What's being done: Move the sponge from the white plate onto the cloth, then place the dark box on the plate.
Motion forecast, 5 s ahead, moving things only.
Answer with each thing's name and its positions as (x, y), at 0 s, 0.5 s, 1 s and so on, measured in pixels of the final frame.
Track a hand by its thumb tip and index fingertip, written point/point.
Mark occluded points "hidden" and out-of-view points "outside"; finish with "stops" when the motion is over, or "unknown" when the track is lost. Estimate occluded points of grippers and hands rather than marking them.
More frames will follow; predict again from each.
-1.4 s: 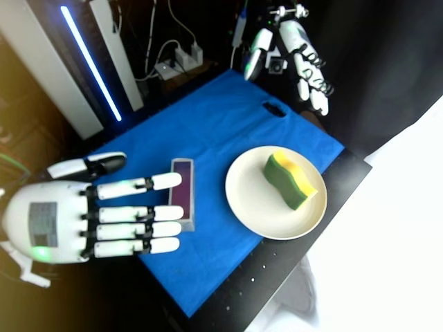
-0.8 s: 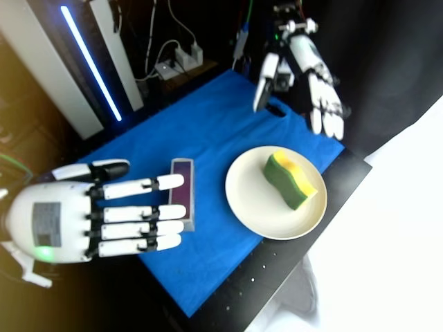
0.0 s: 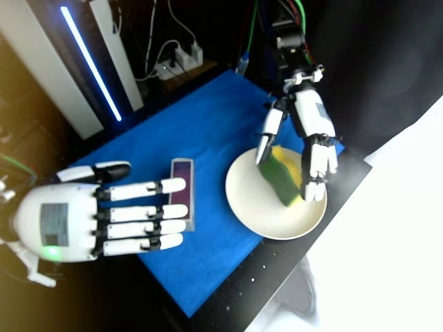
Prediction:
yellow and green sponge: (286, 176) (284, 173) (279, 163) (256, 117) (239, 91) (234, 94) stops
dark purple box: (182, 194) (182, 194) (182, 194) (182, 194) (182, 194) (182, 194) (182, 194) (182, 194) (182, 194) (180, 189) (201, 142)
left robot hand: (130, 169)/(185, 184) (133, 171)/(186, 184) (134, 172)/(186, 183) (134, 170)/(186, 181) (134, 169)/(186, 179) (134, 168)/(186, 180) (133, 159)/(190, 164) (153, 176)/(214, 166) (165, 188)/(215, 183) (165, 185)/(205, 193) (181, 142)/(232, 140)
right robot hand: (258, 164)/(308, 200) (266, 166)/(301, 199) (266, 155)/(288, 177) (246, 107)/(253, 128) (229, 81)/(233, 104) (217, 88)/(233, 117) (204, 77)/(238, 107) (204, 62)/(257, 78) (206, 58)/(266, 67) (208, 60)/(266, 71) (210, 60)/(267, 66)

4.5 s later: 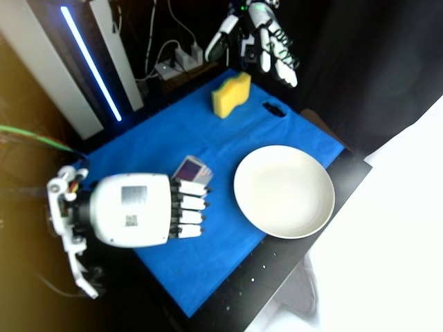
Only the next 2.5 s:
dark purple box: (180, 189) (201, 142) (279, 141) (280, 164) (280, 184) (279, 191)
left robot hand: (165, 185)/(205, 193) (181, 142)/(232, 140) (260, 143)/(309, 146) (263, 163)/(307, 169) (257, 158)/(321, 170) (172, 136)/(265, 130)

